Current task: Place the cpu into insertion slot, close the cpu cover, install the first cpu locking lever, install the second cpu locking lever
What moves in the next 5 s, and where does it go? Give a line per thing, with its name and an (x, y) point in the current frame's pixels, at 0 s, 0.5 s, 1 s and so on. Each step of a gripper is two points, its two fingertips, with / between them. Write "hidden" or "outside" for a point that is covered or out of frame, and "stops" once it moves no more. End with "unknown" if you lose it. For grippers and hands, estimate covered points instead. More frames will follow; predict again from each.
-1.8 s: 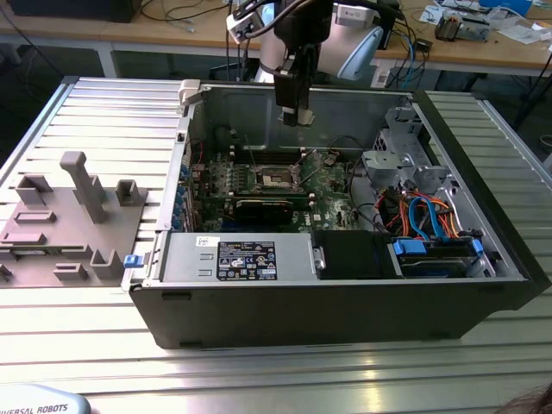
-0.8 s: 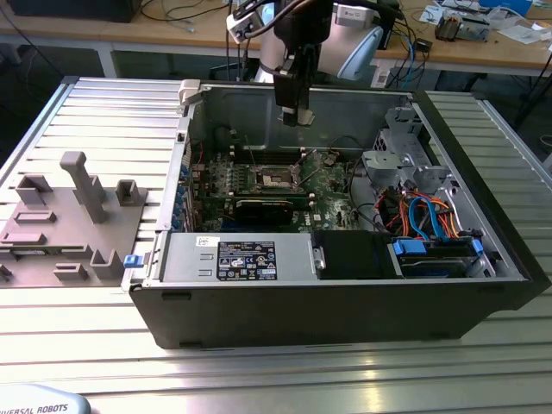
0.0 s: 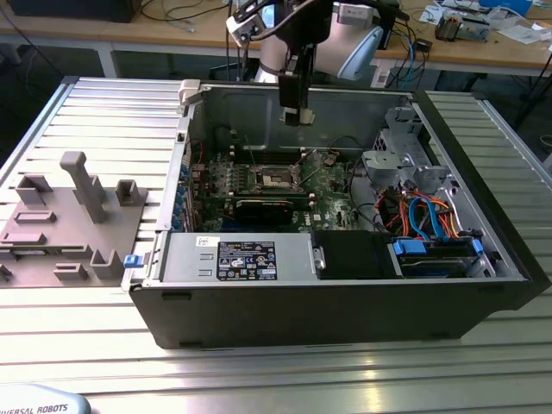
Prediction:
silver square CPU: (298, 116) (298, 115) (298, 115) (298, 115) (298, 115) (298, 115) (298, 116) (298, 121) (297, 125) stops
gripper: (293, 125)/(299, 111) (295, 125)/(298, 110) (297, 125)/(298, 110) (297, 125)/(297, 110) (299, 125)/(296, 109) (299, 125)/(295, 110) (299, 126)/(295, 110) (298, 132)/(294, 116) (297, 137)/(294, 122) stops

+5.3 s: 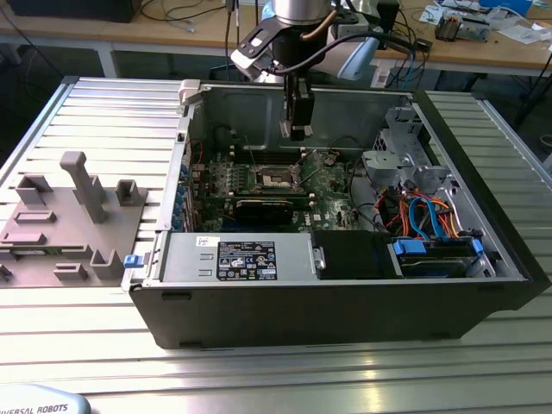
silver square CPU: (296, 129) (296, 131) (295, 133) (295, 134) (295, 136) (295, 136) (295, 137) (294, 140) (294, 142) stops
gripper: (297, 140)/(293, 124) (296, 140)/(293, 124) (296, 143)/(292, 127) (296, 144)/(292, 128) (296, 145)/(292, 129) (295, 146)/(292, 130) (295, 146)/(292, 131) (295, 146)/(292, 131) (294, 155)/(291, 139) stops

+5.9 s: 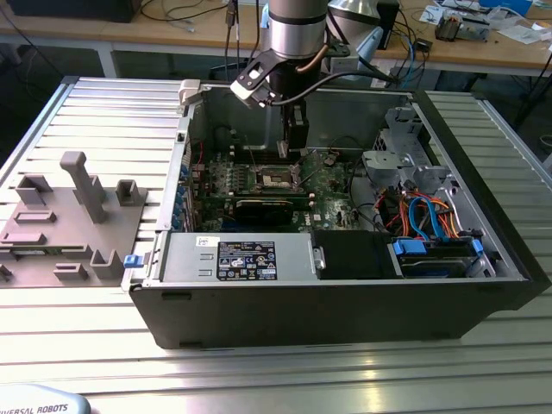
silver square CPU: (292, 150) (292, 155) (291, 159) (290, 164) (290, 168) (289, 170) stops
gripper: (293, 159)/(290, 144) (293, 162)/(289, 146) (292, 166)/(289, 150) (290, 176)/(287, 161) (290, 177)/(287, 161) (290, 179)/(287, 163) stops

